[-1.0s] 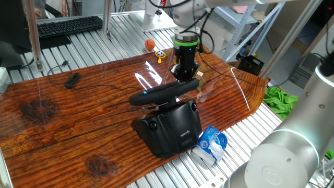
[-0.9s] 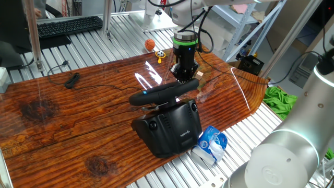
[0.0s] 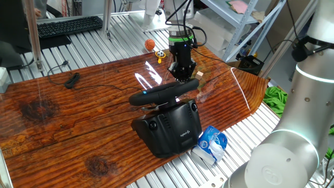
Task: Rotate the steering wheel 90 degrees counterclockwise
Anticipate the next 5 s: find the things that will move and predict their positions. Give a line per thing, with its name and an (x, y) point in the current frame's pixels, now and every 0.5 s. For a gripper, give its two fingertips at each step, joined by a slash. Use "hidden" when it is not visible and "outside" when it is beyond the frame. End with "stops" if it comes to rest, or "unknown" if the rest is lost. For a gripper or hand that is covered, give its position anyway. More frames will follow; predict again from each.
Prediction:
gripper: (184, 88)/(184, 88) (184, 88)/(184, 88) (184, 88)/(184, 88) (185, 89)/(185, 89) (185, 86)/(185, 86) (184, 85)/(184, 85) (182, 85)/(182, 85) (180, 86)/(180, 86) (178, 87)/(178, 87) (176, 88)/(176, 88) (173, 88)/(173, 88)

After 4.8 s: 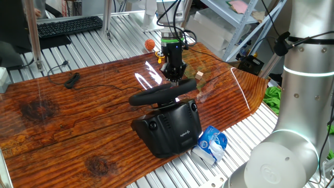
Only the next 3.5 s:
gripper: (175, 89)/(175, 89) (172, 88)/(172, 88) (170, 89)/(170, 89) (170, 89)/(170, 89) (170, 84)/(170, 84) (174, 77)/(174, 77) (178, 71)/(178, 71) (182, 68)/(182, 68)

